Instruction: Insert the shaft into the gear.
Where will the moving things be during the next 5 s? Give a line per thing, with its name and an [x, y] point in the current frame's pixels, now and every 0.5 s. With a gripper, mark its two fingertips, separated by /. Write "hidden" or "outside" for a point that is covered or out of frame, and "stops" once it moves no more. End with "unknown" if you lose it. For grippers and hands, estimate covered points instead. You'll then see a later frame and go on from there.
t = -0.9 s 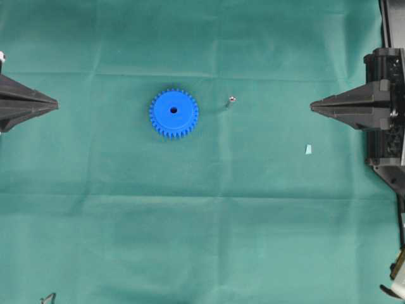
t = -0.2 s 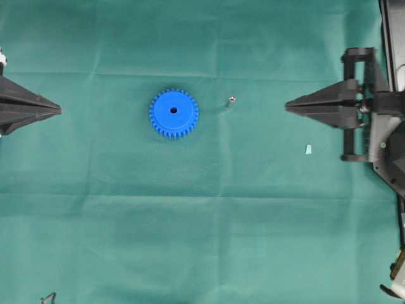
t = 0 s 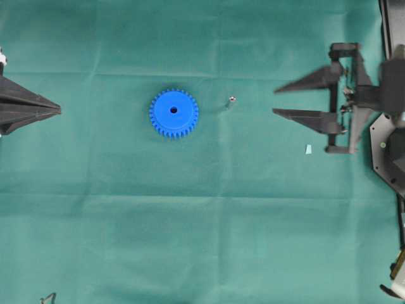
small metal shaft: [230, 102] [230, 102] [230, 102] [230, 102] [230, 102] [229, 98] [228, 93] [182, 99] [177, 103] [173, 106] [173, 108]
robot's right gripper: [281, 117]/[282, 84] [238, 119]/[244, 80] [229, 118]/[238, 84] [232, 110]/[236, 96] [233, 106]/[235, 100] [238, 99]/[240, 92] [236, 97]/[238, 91] [189, 103]/[190, 96] [176, 106]/[177, 99] [176, 112]/[178, 105] [178, 113]/[179, 107]

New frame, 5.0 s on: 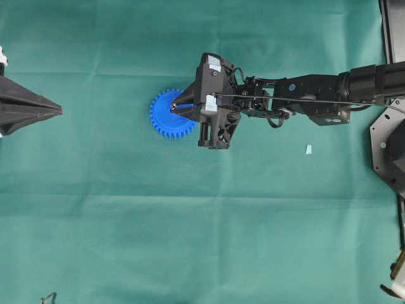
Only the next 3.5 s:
robot's right gripper: [178, 113]/[179, 107] [177, 114]/[178, 107] [177, 115]/[179, 109] [177, 118]/[179, 106] [173, 126]/[181, 90] [189, 109]/[197, 67] [249, 107]/[255, 62] [298, 110]/[302, 64]

